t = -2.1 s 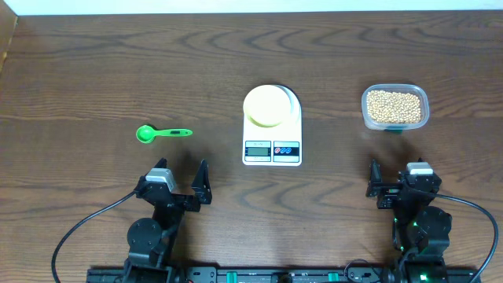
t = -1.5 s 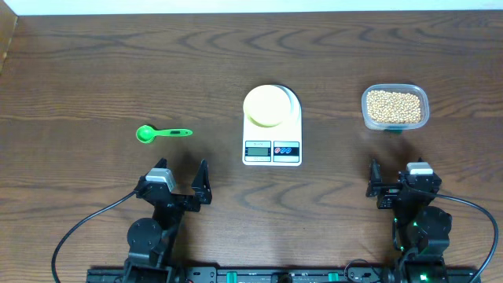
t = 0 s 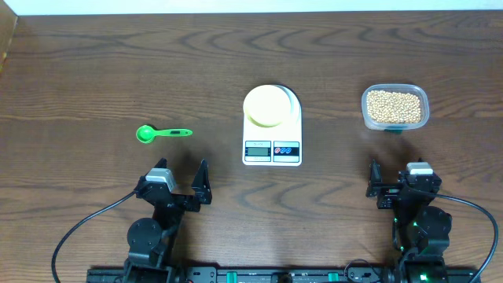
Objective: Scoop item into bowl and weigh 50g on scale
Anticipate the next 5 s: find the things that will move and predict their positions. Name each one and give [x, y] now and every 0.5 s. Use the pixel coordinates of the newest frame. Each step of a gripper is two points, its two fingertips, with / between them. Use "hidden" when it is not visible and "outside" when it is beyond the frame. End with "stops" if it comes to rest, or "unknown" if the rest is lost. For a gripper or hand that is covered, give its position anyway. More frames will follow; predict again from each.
green measuring scoop: [160, 134] [160, 134] [160, 134] [160, 134] [160, 134] [160, 134] [160, 134] [158, 134] [156, 134] [181, 117] [225, 87]
robot's left gripper: [167, 159]/[205, 162] [167, 155]/[206, 160] [102, 107]/[162, 110] [97, 106]/[149, 105] [93, 135]/[133, 125] [109, 130]/[144, 123] [114, 140]/[148, 134] [122, 134]/[135, 132] [129, 134]/[130, 133] [142, 120]/[143, 120] [196, 79]/[196, 78]
robot's right gripper: [374, 162]/[417, 161] [374, 160]/[418, 157] [425, 77]/[494, 65] [361, 54]/[405, 43] [321, 78]/[359, 64] [323, 83]/[363, 69] [326, 84]/[366, 71] [328, 84]/[369, 71] [328, 84]/[369, 71] [325, 77]/[366, 65] [289, 70]/[315, 56]

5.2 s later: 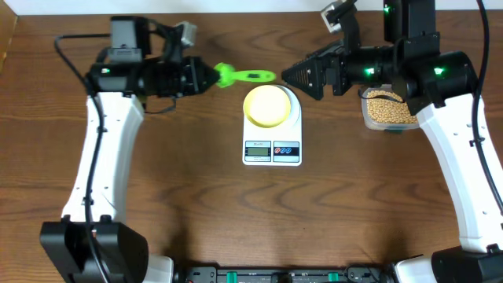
green measuring scoop: [242, 75] [266, 70] [269, 70] [272, 74] [275, 76] [286, 71] [303, 65] hidden hidden hidden hidden
robot's left gripper: [221, 73]/[222, 73] [245, 67]/[246, 67] [247, 68]/[248, 68] [254, 74]/[255, 74] [255, 72]/[256, 72] [250, 71]/[260, 72] [249, 121]/[269, 129] [279, 158]/[296, 173] [280, 152]/[300, 167] [280, 149]/[299, 163] [280, 148]/[299, 162]
robot's right gripper: [283, 75]/[305, 61] [265, 86]/[285, 73] [272, 77]/[288, 68] [277, 73]/[286, 68] [280, 75]/[287, 71] [288, 73]/[288, 73] [343, 65]/[343, 65] [391, 75]/[391, 75] [394, 83]/[394, 83] stops

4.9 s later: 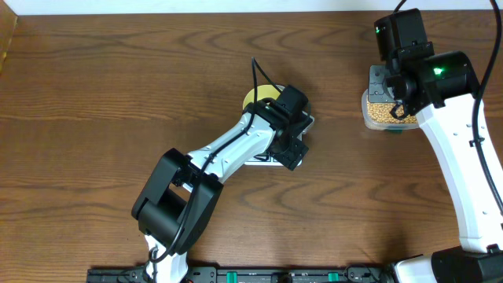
robot's left gripper: [280, 147]/[299, 161] [285, 152]/[303, 168] [281, 151]/[299, 167] [279, 152]/[297, 167] [269, 135]/[292, 152] [221, 135]/[258, 155] [213, 136]/[253, 158] stops
robot's right gripper: [394, 84]/[394, 84] [394, 84]/[394, 84] [394, 84]/[394, 84] [394, 84]/[394, 84] [394, 83]/[394, 83] [395, 84]/[395, 84] [419, 86]/[419, 86] [413, 107]/[413, 107] [405, 101]/[405, 101] [412, 105]/[412, 105] [426, 98]/[426, 98]

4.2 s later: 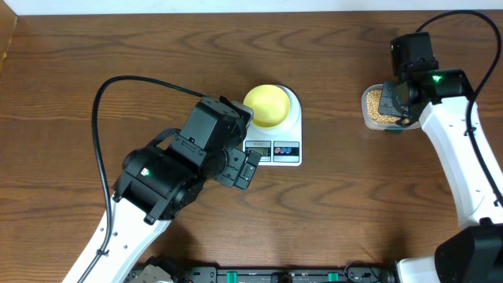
green measuring scoop: hidden hidden hidden hidden hidden [401, 118] [399, 117] [400, 115] [397, 109] [400, 107] [404, 100]
robot's left gripper: [213, 136]/[253, 158] [213, 136]/[253, 158] [213, 136]/[253, 158] [213, 136]/[253, 158] [214, 136]/[254, 158] [214, 133]/[255, 156] [203, 134]/[246, 160] stops
robot's right gripper: [403, 104]/[403, 104] [425, 100]/[425, 100] [417, 103]/[417, 103] [403, 114]/[403, 114] [393, 116]/[393, 116] [399, 113]/[399, 113] [395, 111]/[395, 111] [402, 111]/[402, 111] [402, 109]/[402, 109] [408, 107]/[408, 107] [415, 102]/[415, 102]

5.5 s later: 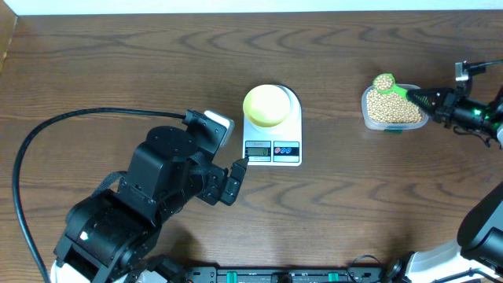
green measuring scoop: [395, 89] [329, 79] [298, 91] [274, 102] [280, 107] [272, 99] hidden hidden hidden [413, 118] [408, 117]
robot's right gripper: [407, 93]/[407, 93] [345, 81]/[345, 81] [301, 91]/[301, 91] [284, 101]/[284, 101] [289, 108]/[289, 108] [276, 101]/[276, 101] [281, 99]/[281, 99] [300, 79]/[300, 79] [404, 80]/[404, 80] [411, 110]/[411, 110] [401, 117]/[401, 117]

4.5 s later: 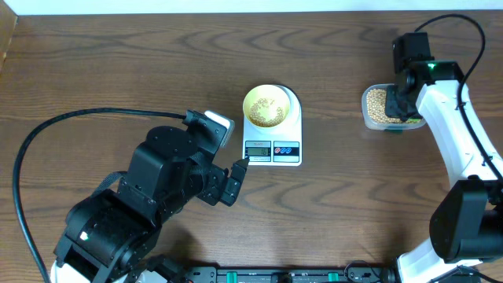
green measuring scoop: [413, 118] [408, 117] [403, 116] [397, 113] [399, 109] [401, 105] [397, 97] [373, 84] [328, 86] [294, 90] [278, 99]
robot's right gripper: [411, 110]/[411, 110] [401, 117]/[401, 117] [410, 115]/[410, 115] [399, 115]/[399, 115] [401, 111]/[401, 111] [414, 108]/[414, 108] [414, 102]/[414, 102] [383, 91]/[383, 91] [328, 91]/[328, 91] [306, 91]/[306, 91] [288, 99]/[288, 99]

